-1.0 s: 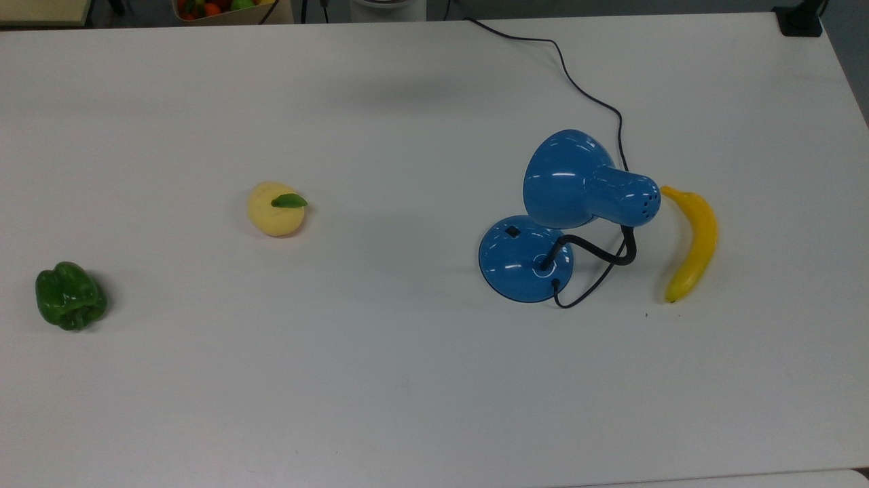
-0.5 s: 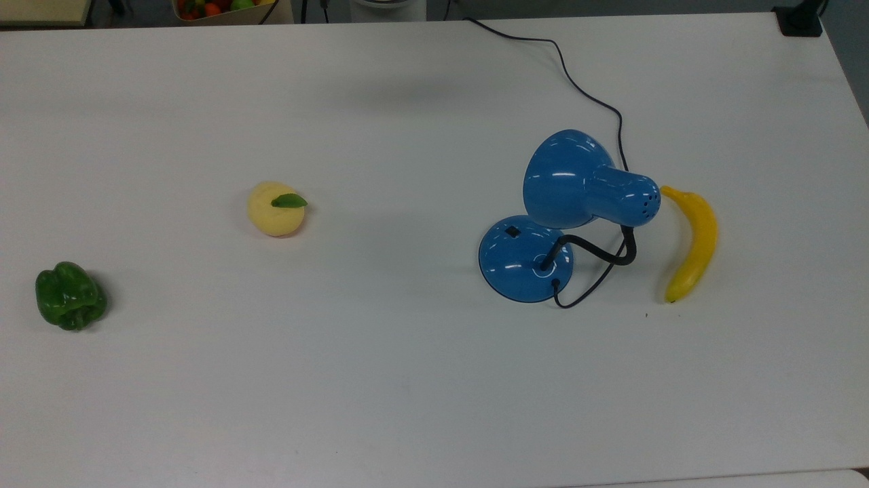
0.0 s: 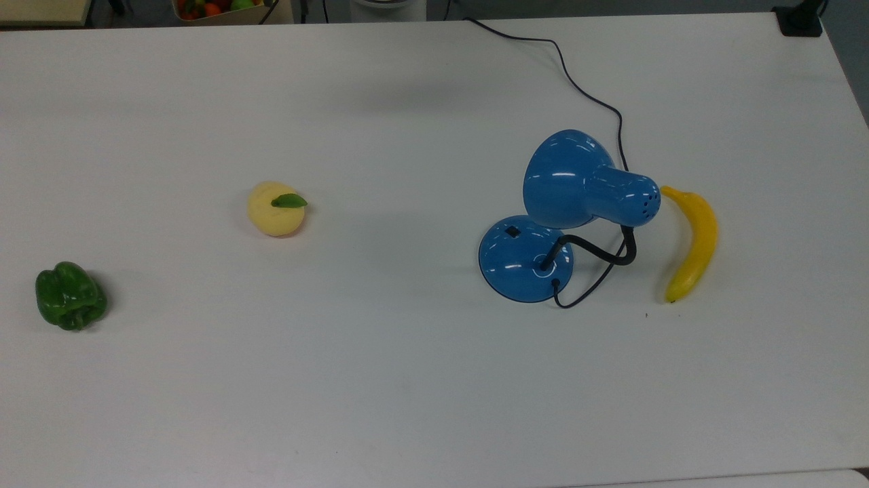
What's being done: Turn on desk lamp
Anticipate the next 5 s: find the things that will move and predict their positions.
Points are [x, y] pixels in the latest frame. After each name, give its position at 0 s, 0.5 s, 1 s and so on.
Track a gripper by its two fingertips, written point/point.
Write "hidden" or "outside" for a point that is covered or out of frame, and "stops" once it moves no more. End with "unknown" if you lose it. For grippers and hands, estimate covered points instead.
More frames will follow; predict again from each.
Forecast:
black robot gripper: outside [289, 33]/[296, 34] [368, 104]/[375, 104] [441, 162]/[448, 162] [494, 208]/[499, 208] [514, 229]/[519, 229] [517, 235]/[522, 235] [521, 239]/[526, 239] [520, 233]/[526, 233] stops

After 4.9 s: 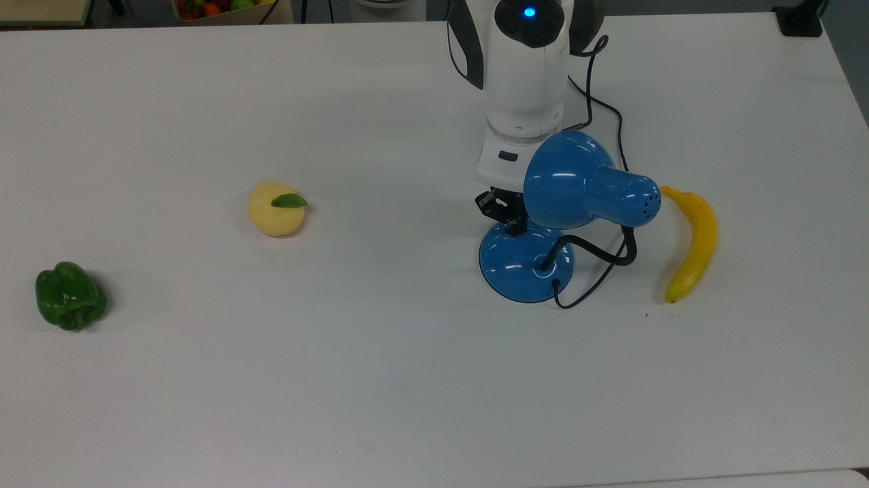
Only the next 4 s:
black robot gripper: [519, 232]/[524, 232] [519, 232]/[524, 232] [519, 234]/[524, 234] [513, 228]/[518, 228] [474, 206]/[480, 206] [398, 164]/[405, 164] [340, 102]/[347, 102] [307, 56]/[324, 59] [289, 41]/[329, 49]

